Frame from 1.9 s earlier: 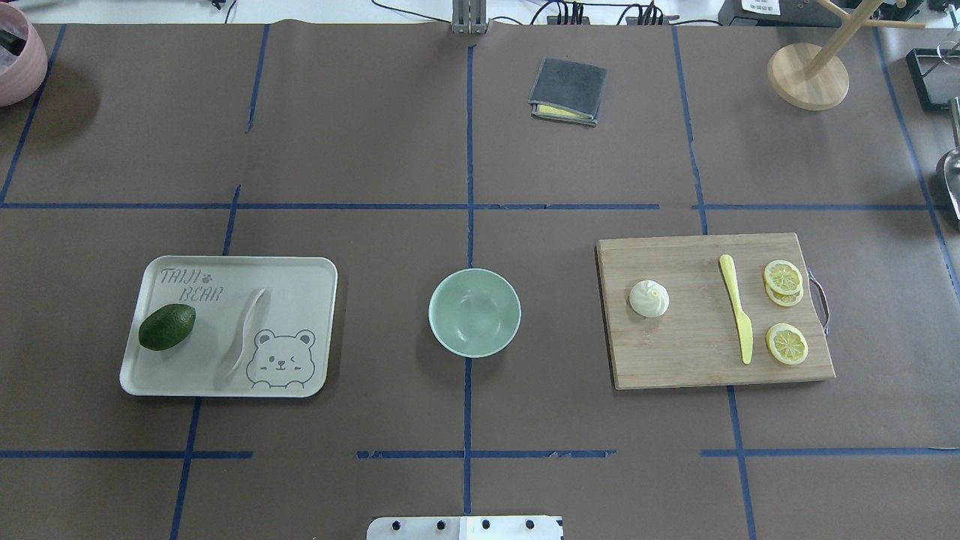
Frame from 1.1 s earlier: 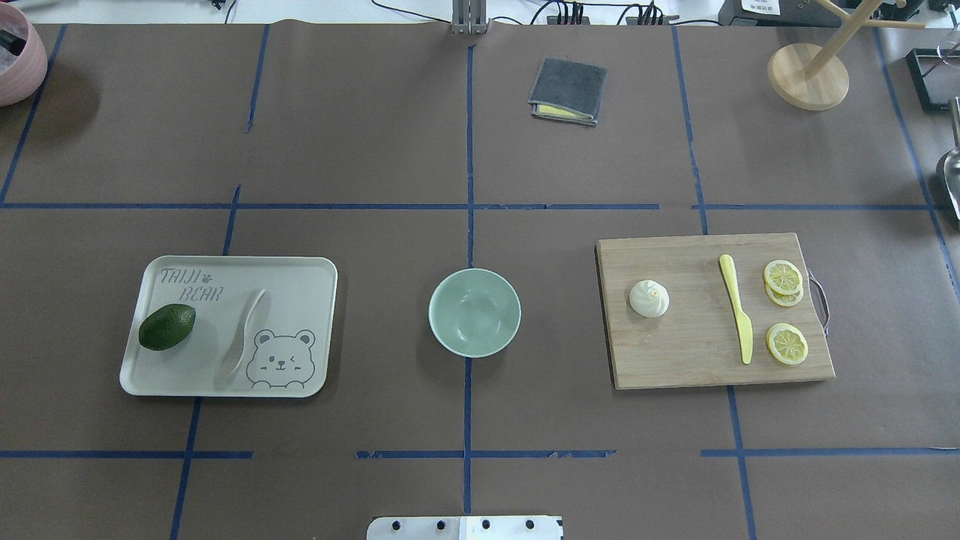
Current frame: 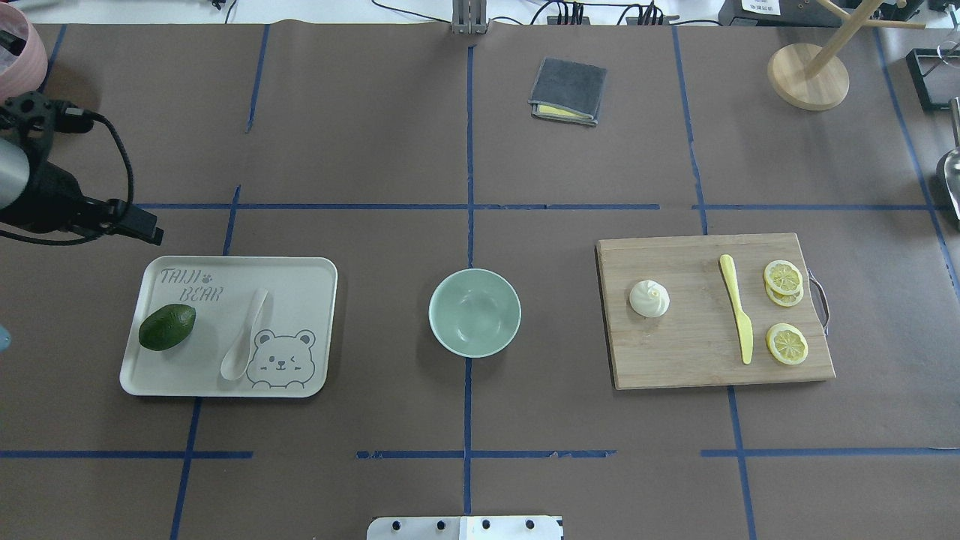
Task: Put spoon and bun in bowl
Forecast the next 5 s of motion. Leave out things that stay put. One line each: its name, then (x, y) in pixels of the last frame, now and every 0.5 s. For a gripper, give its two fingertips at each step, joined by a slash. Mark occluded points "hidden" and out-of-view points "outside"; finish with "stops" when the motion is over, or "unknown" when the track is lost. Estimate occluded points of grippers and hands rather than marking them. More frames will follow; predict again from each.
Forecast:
white ceramic spoon: (242, 337) (242, 337) (242, 337) (242, 337) (242, 337) (242, 337) (242, 337) (253, 327) (277, 301) (302, 276) (348, 258)
robot's left gripper: (91, 227)/(149, 234) (178, 263)/(236, 265) (206, 291)/(262, 292) (214, 306)/(268, 308) (224, 311)/(269, 312) (237, 316)/(265, 317) (242, 320)/(264, 321) (249, 318)/(259, 319) (257, 301)/(267, 302) (303, 244)/(313, 241) (348, 223)/(358, 218)
robot's right gripper: outside (951, 133)/outside (892, 143)/(950, 150) (850, 154)/(909, 162) (829, 156)/(888, 165) (822, 159)/(881, 168) (818, 163)/(877, 171) (807, 168)/(865, 176) (755, 179)/(815, 186) (686, 210)/(744, 216) (640, 265)/(697, 268)

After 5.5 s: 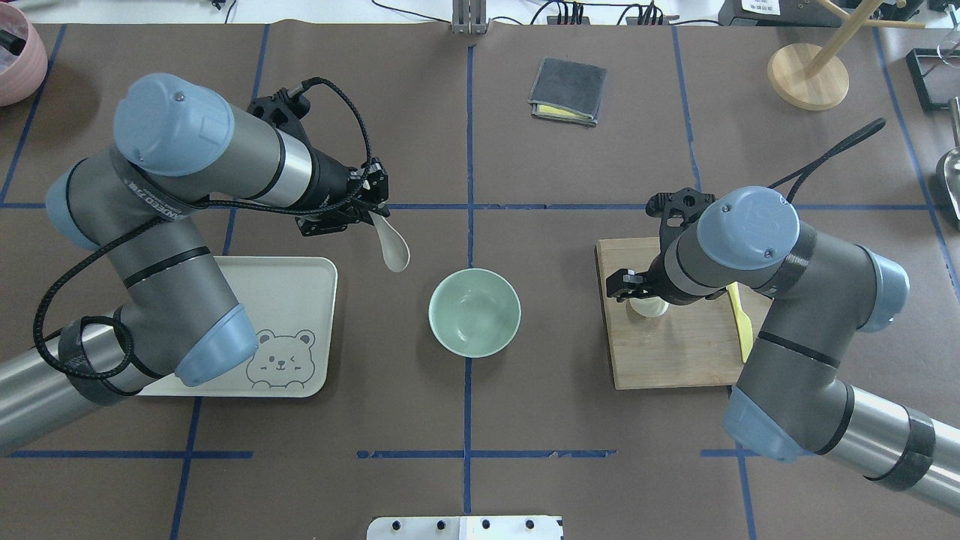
white ceramic spoon: (390, 241) (407, 257) (424, 272) (443, 288) (465, 304) (473, 304) stops
white steamed bun: (648, 299) (649, 299) (650, 299) (654, 290) (661, 276) (658, 267) (633, 261) (564, 278) (513, 311) (486, 317) (465, 317)
robot's left gripper: (377, 219)/(386, 212) (395, 235)/(403, 229) (412, 252)/(421, 246) (443, 273)/(452, 267) (459, 290)/(468, 285) (445, 267)/(461, 258) (408, 252)/(458, 224) (324, 207)/(383, 193) (231, 164)/(293, 159) (121, 125)/(188, 131) (29, 107)/(98, 124)
robot's right gripper: (621, 296)/(677, 297) (623, 300)/(675, 301) (632, 299)/(670, 300) (647, 286)/(661, 287) (655, 270)/(664, 270) (653, 266)/(659, 266) (634, 258)/(641, 259) (567, 269)/(573, 270) (504, 311)/(511, 312) (466, 309)/(503, 315) (453, 293)/(513, 304)

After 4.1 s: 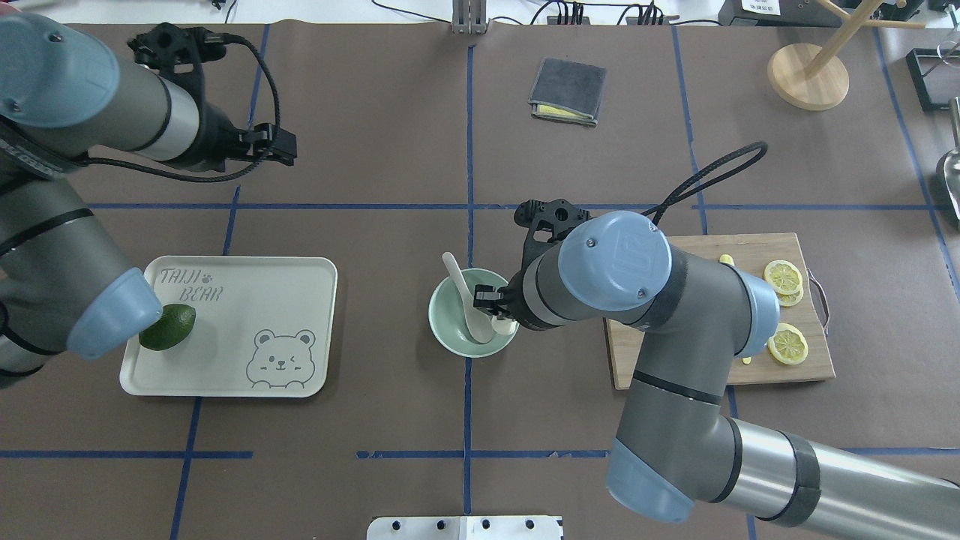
white steamed bun: (504, 318) (482, 317) (460, 317) stops
robot's left gripper: (209, 155)/(272, 152) (101, 120)/(168, 129) (18, 108)/(87, 125) outside outside outside outside outside outside outside outside
robot's right gripper: (496, 315)/(504, 316) (462, 307)/(504, 313) (454, 290)/(514, 301) (463, 276)/(523, 288) (540, 246)/(600, 256) (682, 201)/(741, 201) (846, 179)/(903, 172) outside outside outside outside

